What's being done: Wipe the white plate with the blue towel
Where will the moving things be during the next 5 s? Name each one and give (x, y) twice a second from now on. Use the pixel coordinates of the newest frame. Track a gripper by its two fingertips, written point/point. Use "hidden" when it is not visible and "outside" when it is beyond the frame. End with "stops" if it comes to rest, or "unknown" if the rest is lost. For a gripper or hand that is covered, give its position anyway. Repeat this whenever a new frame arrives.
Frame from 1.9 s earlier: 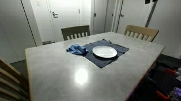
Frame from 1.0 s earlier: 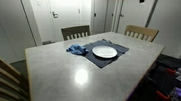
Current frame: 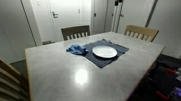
gripper: (120, 2)/(117, 5) (116, 5)/(112, 7) (106, 11)/(101, 12) (100, 15)/(95, 16) (100, 16)/(95, 17) (92, 22)/(87, 24) (86, 29)/(80, 32) (83, 38)/(77, 41) (83, 39)/(77, 42) (83, 43)/(77, 46) (81, 46)/(75, 49)

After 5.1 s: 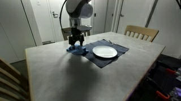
blue towel: (77, 50) (77, 50) (77, 50) (77, 50) (78, 50) (81, 50) (84, 49) (89, 50) (95, 51) (98, 51) (99, 51)
gripper: (81, 47)/(74, 50) (81, 49)/(75, 51) (79, 50)/(77, 51) (79, 49)/(79, 50) (80, 50)/(79, 50) (82, 48)/(81, 48) (86, 47)/(85, 47) (92, 48)/(91, 48) (97, 49)/(96, 49) (101, 50)/(100, 50) (101, 49)/(101, 50)

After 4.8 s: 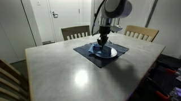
blue towel: (100, 50) (99, 51) (102, 53) (106, 54) (108, 55) (111, 55) (113, 54) (113, 54) (112, 53) (105, 50) (101, 49)
gripper: (102, 49)/(101, 50) (101, 50)/(100, 50) (103, 52)/(103, 53) (106, 54)/(106, 55) (108, 55)/(108, 55) (111, 55)/(111, 55) (114, 56)/(114, 56) (114, 55)/(112, 55) (114, 53)/(112, 53) (107, 50)/(106, 50) (103, 49)/(102, 49)

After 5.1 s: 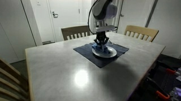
blue towel: (101, 49) (99, 49) (95, 50) (96, 53) (100, 54) (104, 54) (103, 53) (101, 51) (101, 51) (103, 53) (106, 55)
gripper: (103, 49)/(102, 49) (100, 49)/(99, 49) (96, 50)/(95, 50) (97, 53)/(96, 54) (101, 54)/(100, 55) (106, 55)/(105, 55) (106, 53)/(105, 54) (104, 51)/(103, 51) (98, 50)/(97, 50) (98, 52)/(97, 53) (105, 56)/(104, 56)

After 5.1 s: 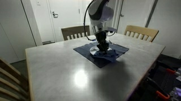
blue towel: (106, 55) (109, 55) (109, 53) (105, 53) (101, 52) (103, 53) (106, 53) (102, 49) (99, 46) (94, 43) (85, 43)
gripper: (107, 56)/(106, 56) (110, 55)/(109, 56) (111, 54)/(110, 54) (106, 52)/(105, 52) (101, 52)/(100, 52) (101, 53)/(101, 54) (109, 56)/(108, 56) (109, 54)/(108, 55) (103, 46)/(102, 46) (95, 40)/(94, 40) (85, 40)/(84, 40)

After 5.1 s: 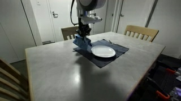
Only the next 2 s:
blue towel: (83, 43) (79, 46) (79, 48) stops
gripper: (84, 40)/(83, 41) (81, 43)/(80, 44) (82, 48)/(81, 48) (82, 49)/(81, 50) (83, 48)/(80, 49)

